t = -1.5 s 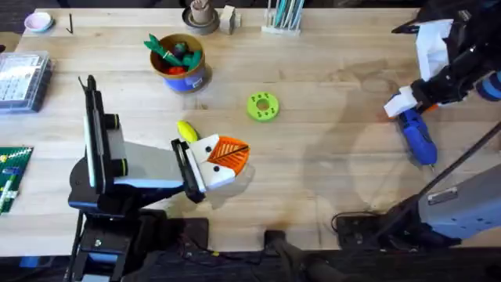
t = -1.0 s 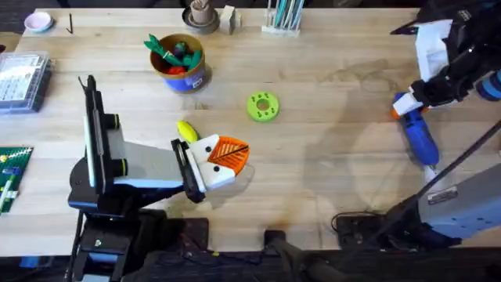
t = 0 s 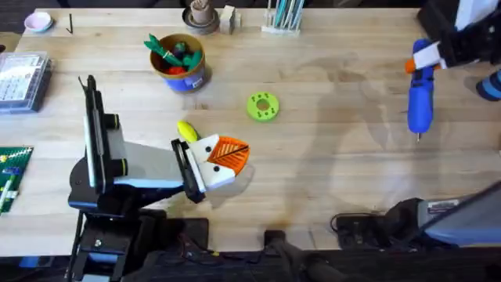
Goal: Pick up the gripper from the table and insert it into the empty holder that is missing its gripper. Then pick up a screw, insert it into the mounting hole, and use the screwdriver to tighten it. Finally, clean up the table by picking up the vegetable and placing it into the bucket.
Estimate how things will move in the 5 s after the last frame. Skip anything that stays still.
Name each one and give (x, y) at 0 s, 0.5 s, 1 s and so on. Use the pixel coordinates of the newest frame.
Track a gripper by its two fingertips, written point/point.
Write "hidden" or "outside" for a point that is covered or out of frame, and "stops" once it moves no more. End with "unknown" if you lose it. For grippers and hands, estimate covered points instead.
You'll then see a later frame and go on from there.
blue electric screwdriver: (421, 87) (390, 81) (359, 75) (303, 63) (248, 57) (219, 65) (190, 74) (186, 75) (189, 74) (192, 73) (185, 70)
robot's right gripper: (416, 68)/(416, 68) (456, 15)/(456, 15) (387, 38)/(387, 38) (295, 32)/(295, 32) (226, 15)/(226, 15) (175, 38)/(175, 38) (161, 51)/(161, 51) (164, 57)/(164, 57) (168, 59)/(168, 59) (170, 51)/(170, 51) (162, 51)/(162, 51)

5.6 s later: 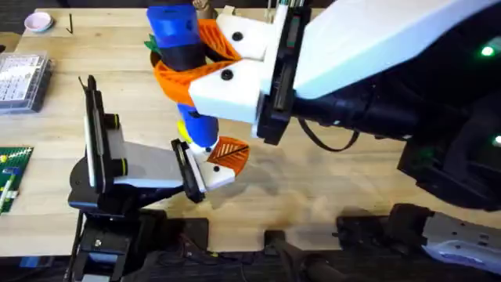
blue electric screwdriver: (186, 73) (184, 75) (183, 77) (212, 31) (306, 51) hidden hidden (321, 75) stops
robot's left gripper: (252, 149)/(252, 149) (252, 149)/(252, 149) (252, 149)/(252, 149) (252, 149)/(252, 149) (252, 149)/(252, 149) (252, 149)/(252, 149) (252, 149)/(252, 149) (252, 149)/(252, 149) (242, 129)/(262, 171) (244, 132)/(260, 167) (238, 123)/(260, 163)
robot's right gripper: (163, 53)/(163, 53) (162, 58)/(162, 58) (162, 58)/(162, 58) outside (294, 27)/(294, 27) (303, 60)/(303, 60) (298, 81)/(308, 56) (299, 51)/(324, 26) (297, 48)/(330, 21) (279, 55)/(313, 18) (269, 63)/(302, 23)

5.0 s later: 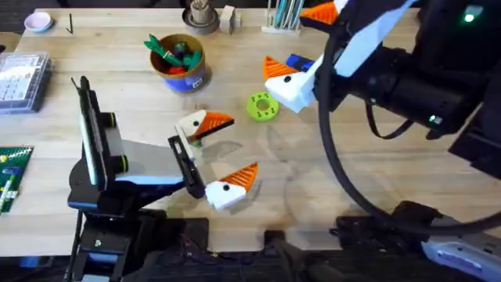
yellow toy corn: (189, 133) (189, 133) (189, 133) (189, 133) (189, 133) (189, 133) (189, 133) (188, 134) (186, 127) (186, 107) (174, 64)
robot's left gripper: (238, 123)/(260, 163) (157, 104)/(206, 121) (85, 104)/(150, 119) (105, 104)/(162, 101) (139, 121)/(178, 97) (165, 127)/(196, 104) (171, 137)/(199, 115) (176, 140)/(202, 119) (184, 133)/(184, 133) (190, 115)/(190, 115) (170, 40)/(170, 40)

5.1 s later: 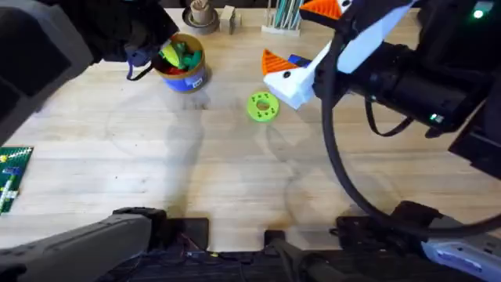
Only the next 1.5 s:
yellow toy corn: (171, 54) (176, 55) (185, 60) (185, 60)
robot's left gripper: (168, 37)/(168, 37) (171, 42)/(174, 39) (156, 51)/(188, 26) (159, 7)/(159, 7)

